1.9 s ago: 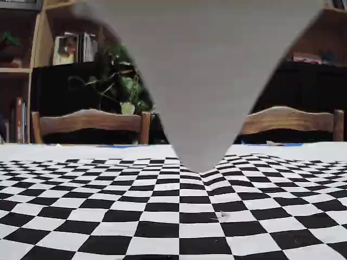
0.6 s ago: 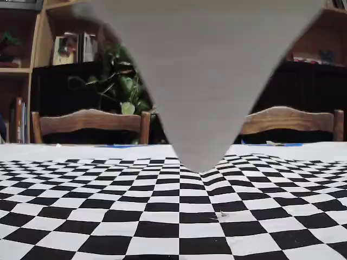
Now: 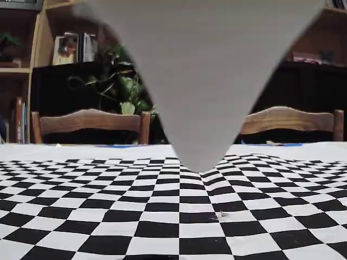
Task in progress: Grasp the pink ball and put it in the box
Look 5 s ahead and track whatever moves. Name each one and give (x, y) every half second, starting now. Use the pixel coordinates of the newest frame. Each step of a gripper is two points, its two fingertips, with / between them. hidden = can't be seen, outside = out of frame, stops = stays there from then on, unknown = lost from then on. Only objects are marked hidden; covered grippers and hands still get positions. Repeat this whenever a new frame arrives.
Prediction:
white and black robot gripper: (197, 165)/(199, 170) (195, 118)/(197, 123) (193, 72)/(195, 75) outside outside outside outside outside outside outside outside

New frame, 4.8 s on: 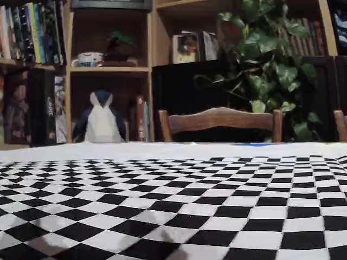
pink faceted ball: hidden hidden hidden (132, 221) (144, 221) (156, 221) (156, 221) (151, 221) (146, 221) (142, 221) (137, 221)
white and black robot gripper: outside outside outside outside outside outside (88, 26)/(215, 26) (82, 64)/(217, 62) (77, 102)/(220, 99) (73, 130)/(221, 126) (69, 155)/(223, 151)

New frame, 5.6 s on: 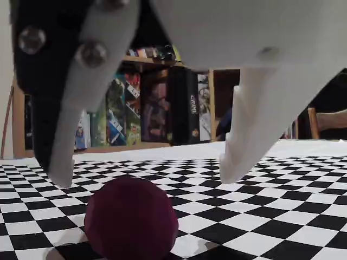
pink faceted ball: (131, 221) (138, 221) (144, 221) (146, 221) (147, 221) (148, 221) (147, 221) (147, 220) (167, 219) (184, 205) (182, 136)
white and black robot gripper: (65, 185)/(225, 180) (66, 198)/(225, 192) (68, 212)/(225, 205) (69, 228)/(225, 222) (71, 244)/(225, 238) (72, 253)/(225, 247) (74, 252)/(224, 246) (76, 250)/(223, 244) (110, 249)/(226, 242) (136, 234)/(227, 226) (138, 166)/(223, 159)

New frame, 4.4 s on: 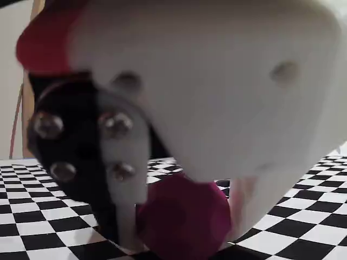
pink faceted ball: (184, 218) (183, 150) (181, 81) (180, 13) hidden hidden hidden hidden hidden hidden hidden
white and black robot gripper: (136, 248)/(228, 240) (138, 180)/(224, 172) (139, 112)/(220, 105) (140, 44)/(216, 37) outside outside outside outside outside outside outside

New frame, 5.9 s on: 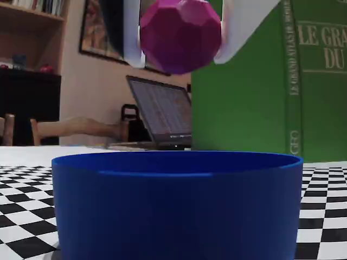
pink faceted ball: (181, 34) (181, 56) (181, 78) (181, 93) (181, 97) (181, 95) (181, 93) (203, 118) (259, 184) hidden hidden
white and black robot gripper: (139, 65)/(218, 61) (139, 86)/(219, 83) (139, 108)/(219, 104) (139, 122)/(220, 119) (139, 127)/(220, 124) (139, 124)/(219, 122) (139, 122)/(219, 119) (138, 94)/(216, 92) (136, 27)/(211, 27) (152, 7)/(205, 8) (179, 18)/(200, 21)

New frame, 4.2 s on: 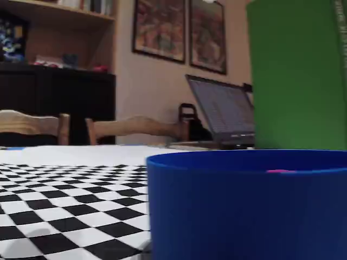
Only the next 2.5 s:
white and black robot gripper: (136, 0)/(209, 1) (162, 11)/(203, 13) (189, 23)/(197, 26) (196, 66)/(198, 70) (197, 117)/(199, 122) (198, 168)/(201, 174)

